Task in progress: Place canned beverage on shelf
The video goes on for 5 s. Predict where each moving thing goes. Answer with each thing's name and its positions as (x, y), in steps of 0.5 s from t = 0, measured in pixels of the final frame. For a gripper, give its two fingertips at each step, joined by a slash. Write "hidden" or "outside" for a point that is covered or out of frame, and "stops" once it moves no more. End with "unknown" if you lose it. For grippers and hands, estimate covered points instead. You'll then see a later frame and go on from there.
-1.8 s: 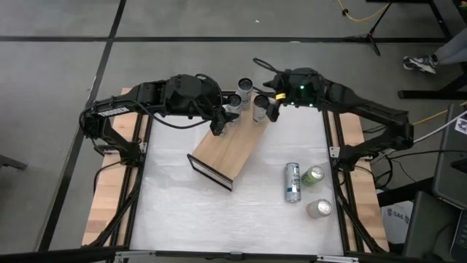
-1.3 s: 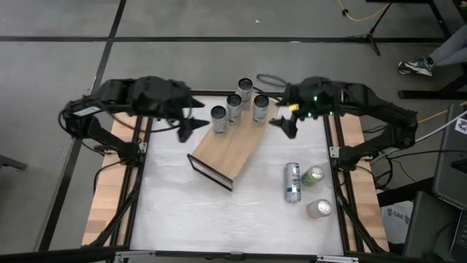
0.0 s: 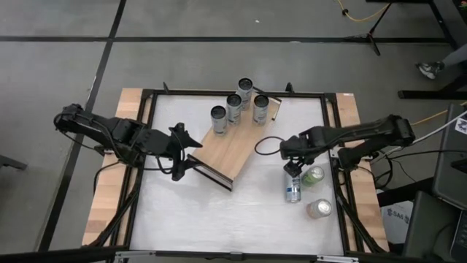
silver and blue can: (293, 183) (293, 183) (293, 185) (294, 185) (294, 185) (295, 185) (294, 185) (292, 185) (288, 183) (280, 173) (273, 163)
robot's right gripper: (294, 170)/(307, 159) (290, 174)/(301, 165) (282, 176)/(292, 168) (281, 174)/(292, 166) (282, 175)/(293, 167) (283, 176)/(293, 169) (283, 175)/(292, 169) (280, 175)/(288, 168) (281, 171)/(288, 165) (277, 163)/(283, 157) (273, 156)/(279, 149)

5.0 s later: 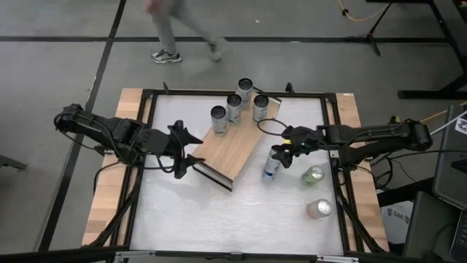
silver and blue can: (273, 163) (273, 158) (280, 141) stops
robot's right gripper: (273, 156)/(279, 149) (273, 151)/(279, 143) (279, 138)/(286, 129) (279, 138)/(287, 128) (279, 143)/(286, 132) (279, 144)/(286, 133) (278, 146)/(287, 132) (275, 145)/(284, 129) (277, 145)/(285, 131) stops

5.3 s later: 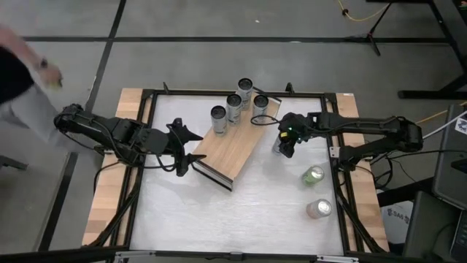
silver and blue can: (282, 142) (283, 142) (282, 140) (267, 135) (251, 131) (249, 130) stops
robot's right gripper: (279, 146)/(287, 132) (280, 145)/(285, 136) (284, 143)/(290, 134) (271, 136)/(277, 127) (250, 134)/(255, 123) (249, 131)/(255, 121) (247, 132)/(254, 120) (246, 132)/(253, 120) stops

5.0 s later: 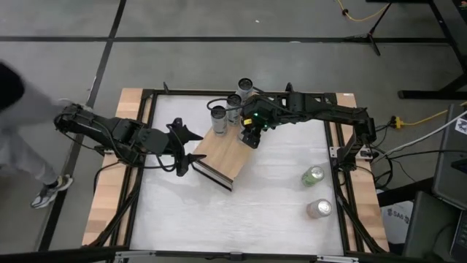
robot's left gripper: (204, 139)/(207, 155) (204, 139)/(207, 155) (204, 139)/(207, 155) (204, 139)/(207, 155) (204, 139)/(207, 155) (204, 139)/(207, 155) (221, 144)/(223, 161) (235, 151)/(237, 168) (248, 160)/(251, 176) stops
robot's right gripper: (243, 132)/(250, 119) (244, 131)/(250, 119) (244, 131)/(250, 119) (243, 133)/(250, 117) (243, 133)/(251, 117) (251, 129)/(259, 112) (283, 142)/(291, 123) (298, 164)/(308, 148) (311, 175)/(325, 162) (310, 178)/(323, 166) (307, 179)/(320, 167)

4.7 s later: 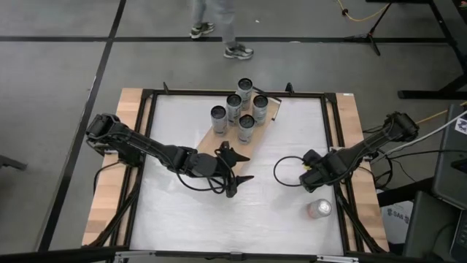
robot's left gripper: (250, 160)/(254, 176) (250, 160)/(253, 176) (250, 160)/(253, 176) (249, 165)/(252, 181) (249, 166)/(252, 183) (249, 166)/(252, 183) (248, 167)/(251, 183) (248, 167)/(251, 183) (248, 167)/(251, 183) (254, 156)/(258, 172) (261, 144)/(263, 162)
robot's right gripper: (310, 178)/(323, 166) (307, 179)/(320, 168) (306, 181)/(315, 171) (300, 189)/(302, 175) (292, 197)/(288, 183) (275, 200)/(266, 188) (267, 200)/(258, 187) (265, 202)/(254, 187) (267, 202)/(255, 185) (281, 185)/(275, 164) (300, 166)/(302, 144)

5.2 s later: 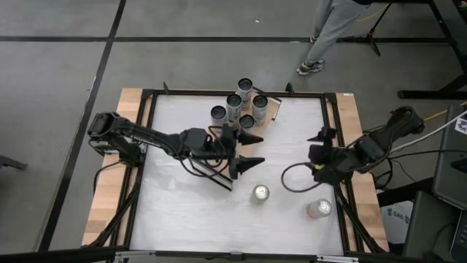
green can: (260, 194) (260, 194) (260, 194) (260, 194) (260, 194) (260, 194) (260, 194) (259, 195) (259, 191) (260, 187) (260, 183)
robot's left gripper: (263, 140)/(264, 159) (281, 157)/(278, 181) (270, 176)/(265, 196) (267, 182)/(261, 202) (266, 183)/(260, 203) (266, 186)/(260, 205) (266, 186)/(260, 205) (265, 188)/(260, 205) (265, 190)/(260, 203) (270, 178)/(266, 194) (264, 170)/(261, 186)

